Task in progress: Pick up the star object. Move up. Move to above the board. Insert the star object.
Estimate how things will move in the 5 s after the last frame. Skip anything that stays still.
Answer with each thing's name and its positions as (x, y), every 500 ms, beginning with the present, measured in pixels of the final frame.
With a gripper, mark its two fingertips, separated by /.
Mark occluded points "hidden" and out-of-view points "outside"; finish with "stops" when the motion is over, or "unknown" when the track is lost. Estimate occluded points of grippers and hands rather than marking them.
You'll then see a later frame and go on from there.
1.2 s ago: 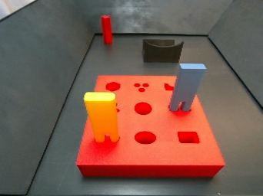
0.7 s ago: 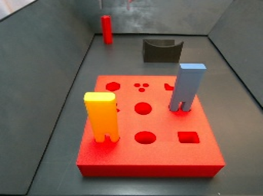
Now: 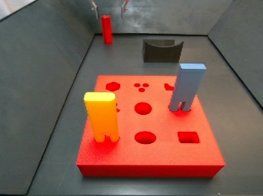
red star peg: (107, 30) (107, 30) (108, 30) (108, 29) (108, 25) (107, 13) (107, 2) hidden hidden hidden hidden
gripper: (122, 19)/(100, 19) (120, 25)/(99, 26) (114, 25)/(105, 26) (114, 25)/(104, 25) (113, 21)/(103, 21) (113, 9)/(103, 9) outside outside outside outside outside

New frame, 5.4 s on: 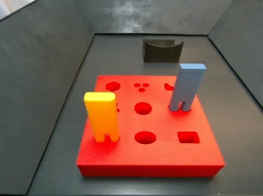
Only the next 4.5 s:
red star peg: hidden (125, 0) (125, 0) (123, 14) (118, 40) (114, 62) (112, 77) (109, 89) (105, 94) (106, 97)
gripper: outside outside outside outside (130, 37)/(106, 39) (125, 58)/(104, 62) (122, 74)/(102, 79) (120, 81)/(100, 85) (116, 91)/(96, 96) (117, 100)/(99, 105)

